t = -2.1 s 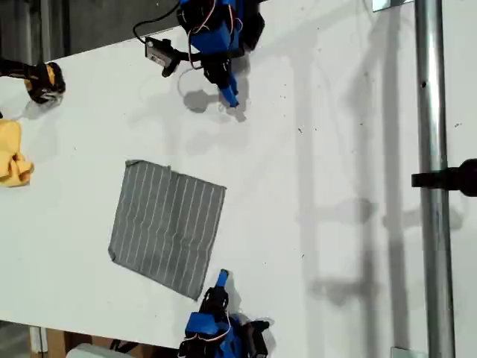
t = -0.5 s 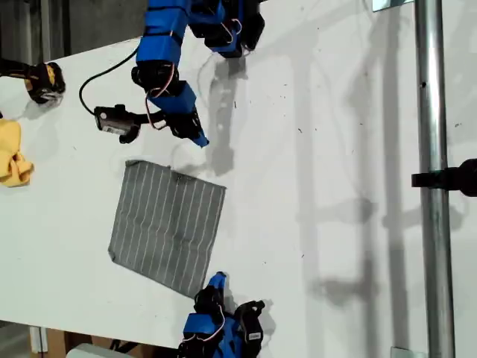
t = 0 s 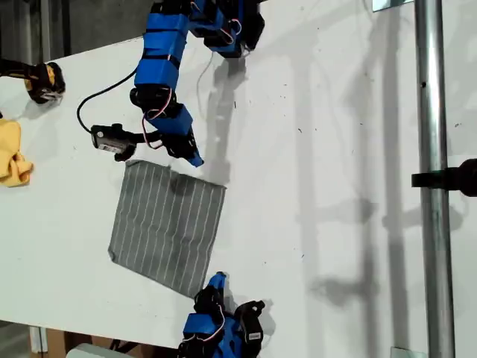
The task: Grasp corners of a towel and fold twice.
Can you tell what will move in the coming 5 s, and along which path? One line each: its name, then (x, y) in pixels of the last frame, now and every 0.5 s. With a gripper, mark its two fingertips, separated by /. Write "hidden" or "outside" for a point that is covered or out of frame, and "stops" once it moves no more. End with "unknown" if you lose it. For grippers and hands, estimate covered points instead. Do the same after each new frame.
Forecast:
robot's right gripper: (195, 158)/(195, 158) (196, 165)/(196, 168) (198, 171)/(202, 184) (204, 180)/(209, 193) (207, 185)/(212, 198) (211, 185)/(216, 198) (205, 185)/(210, 198) (204, 184)/(209, 198) (205, 180)/(209, 190) (207, 174)/(207, 175) (205, 175)/(205, 176)

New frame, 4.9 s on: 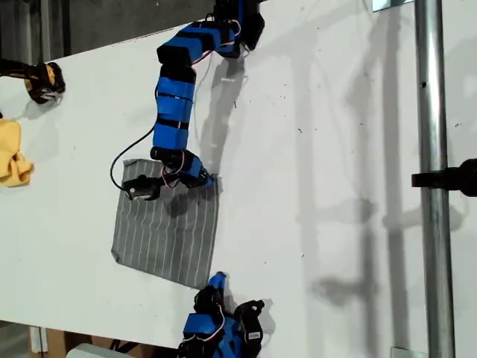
robot's left gripper: (221, 270)/(221, 270) (221, 270)/(221, 270) (221, 270)/(221, 270) (221, 270)/(221, 270) (221, 270)/(221, 270) (221, 270)/(221, 270) (221, 270)/(221, 270) (212, 269)/(212, 269) (201, 276)/(201, 276) (189, 276)/(189, 276) (189, 273)/(188, 290)
robot's right gripper: (205, 176)/(205, 176) (201, 177)/(208, 196) (189, 177)/(196, 200) (202, 173)/(209, 194) (207, 166)/(214, 184) (207, 166)/(213, 180) (205, 166)/(205, 166) stops

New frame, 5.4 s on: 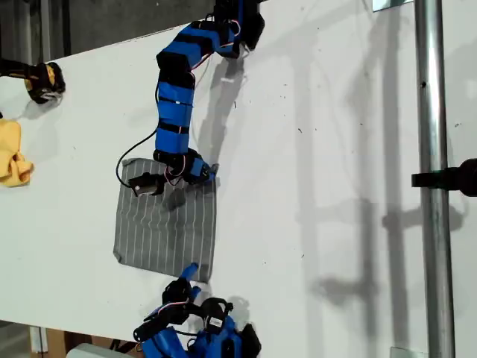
gray striped towel: (166, 218) (166, 218) (167, 216) (170, 215) (181, 212) (194, 210) (189, 210) (175, 210) (169, 209) (173, 208) (175, 208)
robot's left gripper: (196, 278)/(195, 295) (201, 276)/(201, 293) (205, 275)/(204, 290) (201, 269)/(201, 270) (206, 257)/(206, 257) (231, 251)/(230, 251) (195, 249)/(195, 250) (163, 257)/(163, 257) (151, 253)/(151, 253) (173, 251)/(173, 251) (185, 250)/(185, 251)
robot's right gripper: (208, 167)/(208, 167) (208, 166)/(208, 167) (209, 165)/(209, 165) (208, 166)/(208, 166) (211, 161)/(211, 161) (229, 155)/(229, 155) (196, 158)/(196, 158) (154, 155)/(154, 155) (141, 156)/(141, 156) (164, 149)/(164, 150) (181, 145)/(181, 145)

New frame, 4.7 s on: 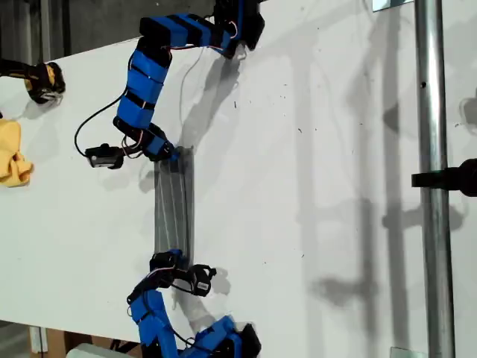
gray striped towel: (174, 208) (176, 208) (178, 208) (178, 208) (178, 208) (178, 208) (178, 208) (178, 203) (183, 169) (200, 143) (200, 149)
robot's left gripper: (180, 250)/(180, 250) (186, 252)/(186, 252) (178, 263)/(178, 281) (177, 278)/(180, 290) (196, 267)/(196, 271) (200, 264)/(200, 268) stops
robot's right gripper: (172, 146)/(172, 146) (182, 146)/(182, 147) (175, 137)/(180, 152) (169, 118)/(172, 135) (179, 100)/(178, 119) (175, 130)/(173, 150) (183, 144)/(180, 163) (180, 151)/(180, 154) (181, 118)/(181, 119) (205, 85)/(205, 85) (193, 115)/(193, 115)

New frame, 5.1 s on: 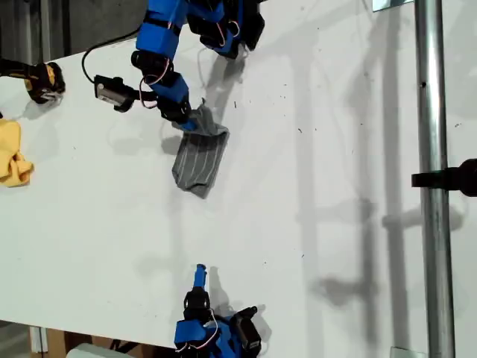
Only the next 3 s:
gray striped towel: (200, 151) (197, 159) (195, 163) (193, 164) stops
robot's left gripper: (202, 266)/(202, 269) (202, 266)/(202, 269) (202, 266)/(202, 269) (203, 266)/(202, 269) (205, 264)/(205, 264) (217, 262)/(218, 263) (226, 270)/(225, 272)
robot's right gripper: (189, 121)/(189, 121) (182, 156)/(182, 157) (184, 169)/(183, 175) (153, 157)/(149, 175) (194, 103)/(194, 103) (217, 91)/(215, 94) (220, 91)/(217, 97)

